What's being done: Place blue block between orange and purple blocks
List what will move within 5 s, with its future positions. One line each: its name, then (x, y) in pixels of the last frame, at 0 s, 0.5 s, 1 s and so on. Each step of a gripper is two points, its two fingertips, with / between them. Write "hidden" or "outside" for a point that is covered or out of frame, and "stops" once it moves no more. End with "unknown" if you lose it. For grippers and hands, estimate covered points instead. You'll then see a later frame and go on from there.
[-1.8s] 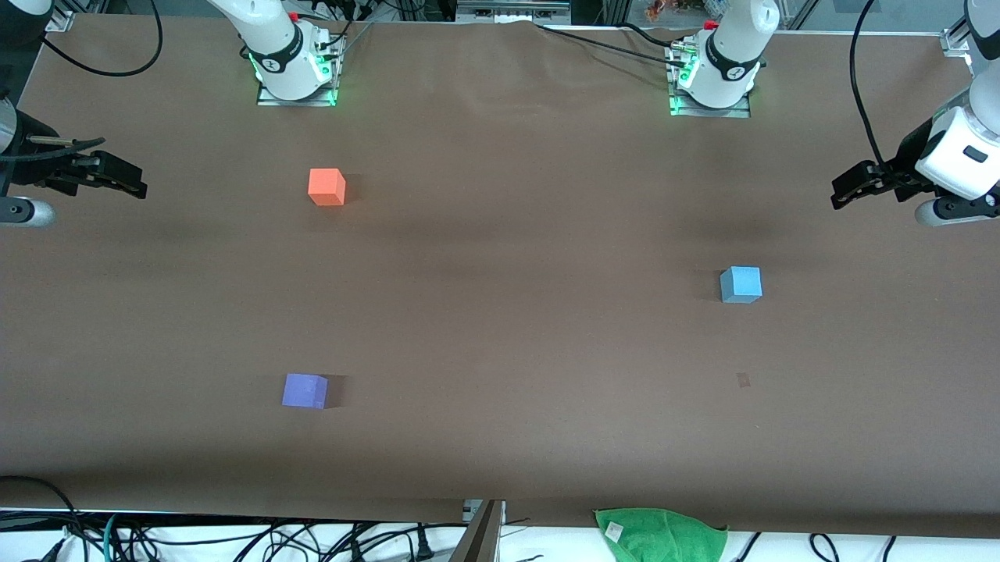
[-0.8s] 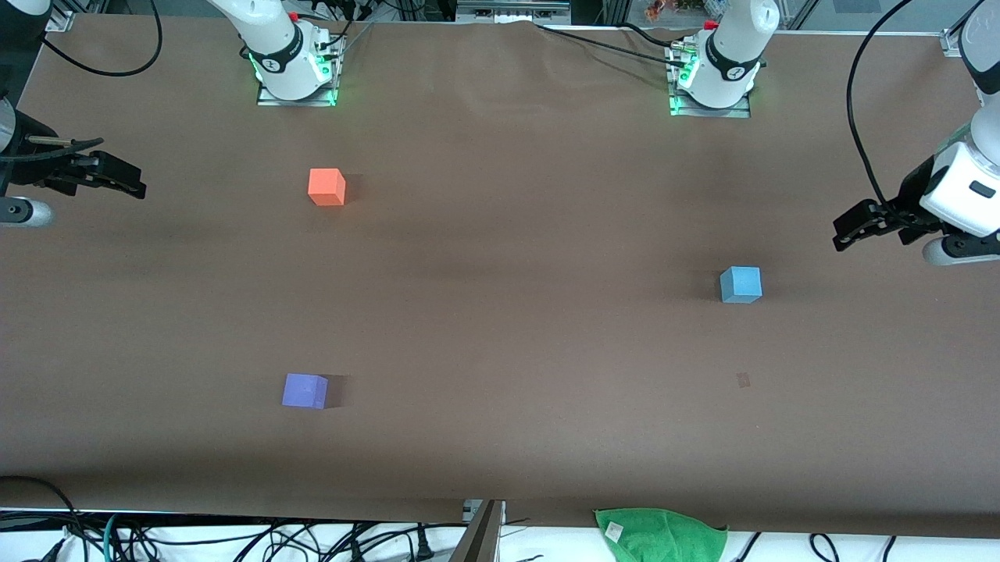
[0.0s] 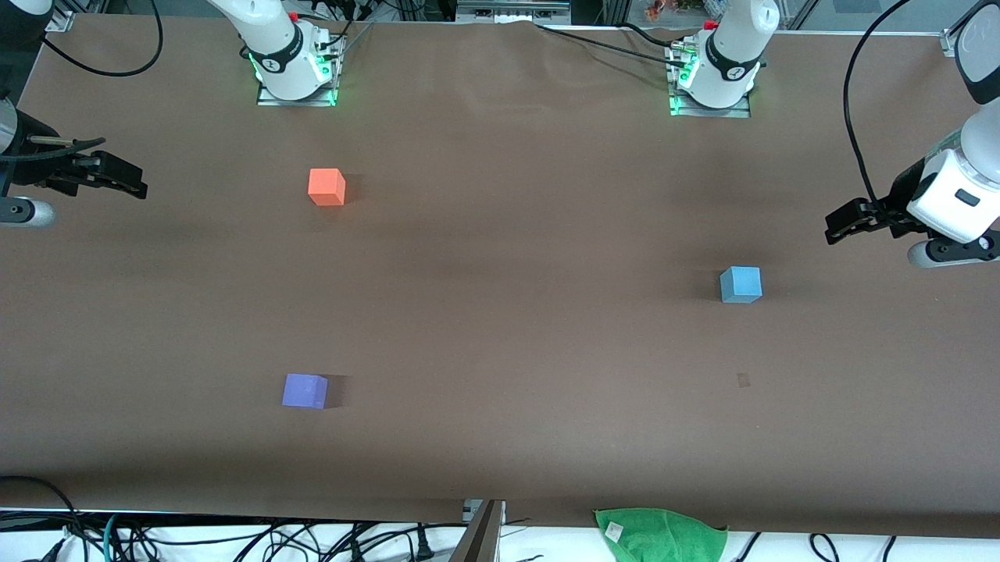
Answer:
light blue block: (741, 284) (741, 284) (741, 284) (741, 284) (741, 284) (741, 284) (706, 294) (666, 304) hidden hidden (481, 239)
robot's left gripper: (830, 237)/(889, 231) (806, 274)/(862, 270) (763, 303)/(812, 303) (740, 289)/(784, 291) (730, 287)/(771, 289) (727, 289)/(755, 290) (720, 305)/(746, 305) (619, 297)/(645, 295) (482, 243)/(506, 244) (473, 243)/(495, 240) (464, 240)/(496, 237)
robot's right gripper: (79, 190)/(142, 193) (79, 190)/(142, 193) (79, 191)/(142, 194) (80, 193)/(143, 196) (80, 194)/(143, 196) (80, 194)/(143, 196) (86, 198)/(148, 201) (108, 216)/(168, 218) (116, 226)/(175, 227) (143, 237)/(201, 235) (175, 241)/(230, 239)

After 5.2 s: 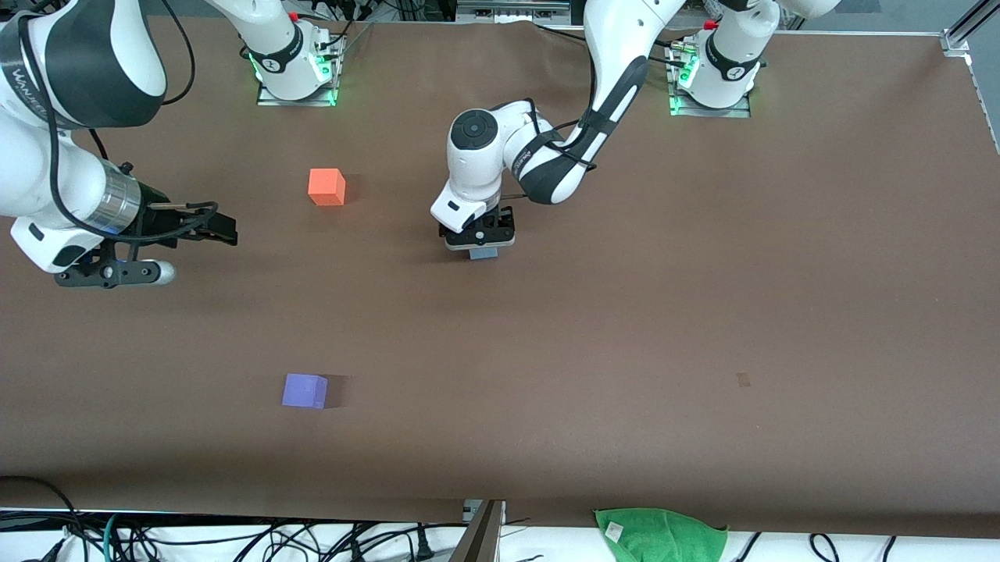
robot's left gripper: (456, 240)/(496, 237) (452, 241)/(496, 239) (511, 251)/(559, 257) (617, 260)/(667, 275) (789, 273)/(848, 274) (853, 228)/(916, 224) (829, 178)/(892, 179) (809, 179)/(871, 181) stops
robot's right gripper: (177, 242)/(232, 240) (202, 237)/(257, 238) (232, 232)/(287, 236) (310, 226)/(364, 235) (404, 235)/(454, 243) (448, 240)/(493, 245) (470, 234)/(511, 237) (462, 237)/(502, 237) (457, 242)/(497, 240) (464, 242)/(491, 241) (461, 241)/(485, 240)

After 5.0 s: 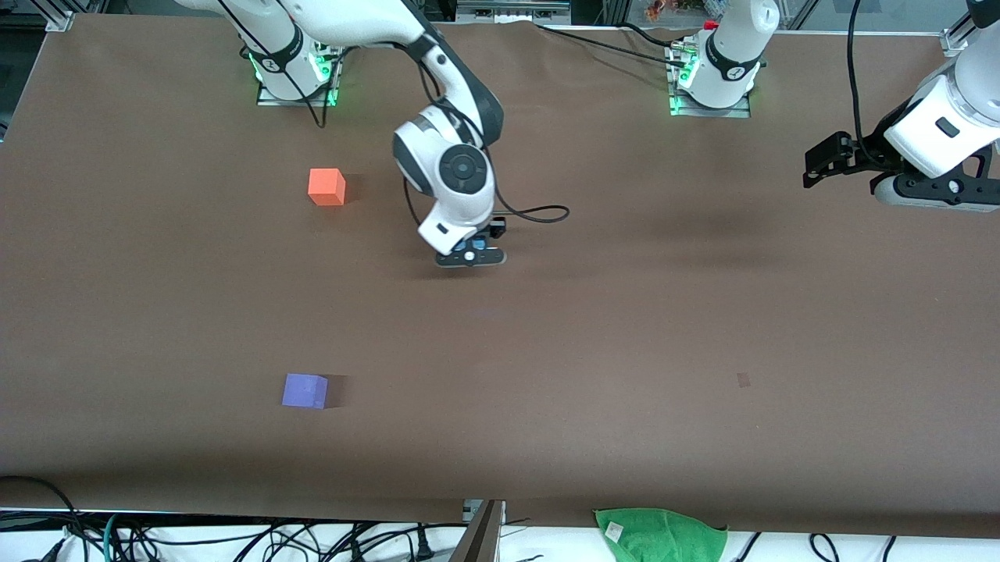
light blue block: (473, 239) (353, 267) (312, 270) (309, 275) stops
robot's right gripper: (456, 241)/(480, 240) (338, 256)/(366, 257) (294, 266)/(320, 266) (293, 274)/(318, 275) (296, 281)/(319, 282) (300, 281)/(323, 281) (292, 279)/(332, 277) (251, 280)/(295, 278) (187, 259)/(240, 255) (139, 240)/(196, 233) (113, 215)/(172, 206)

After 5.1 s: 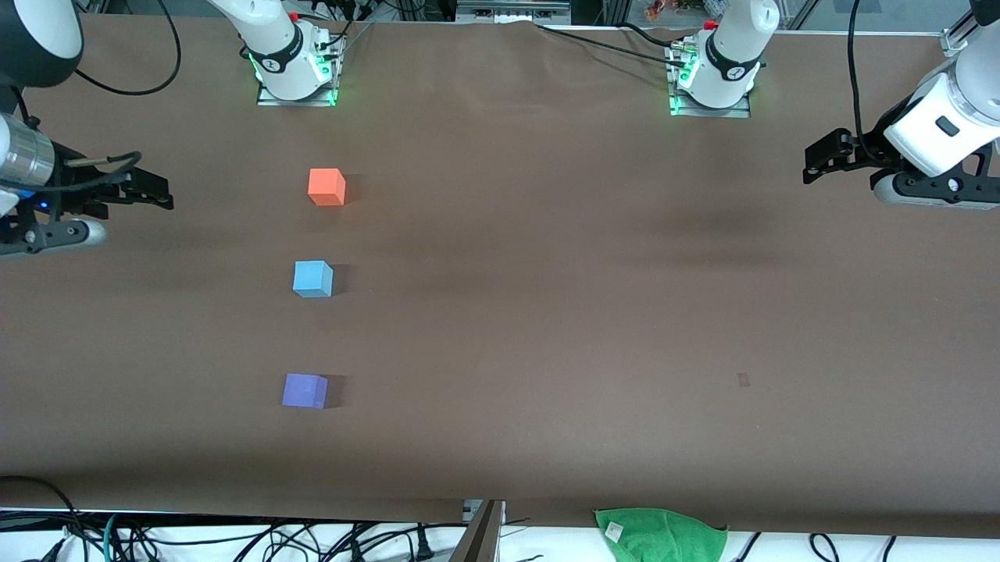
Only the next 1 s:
robot's right gripper: (108, 212)/(168, 204) (61, 169)/(126, 164) (84, 169)/(149, 163)

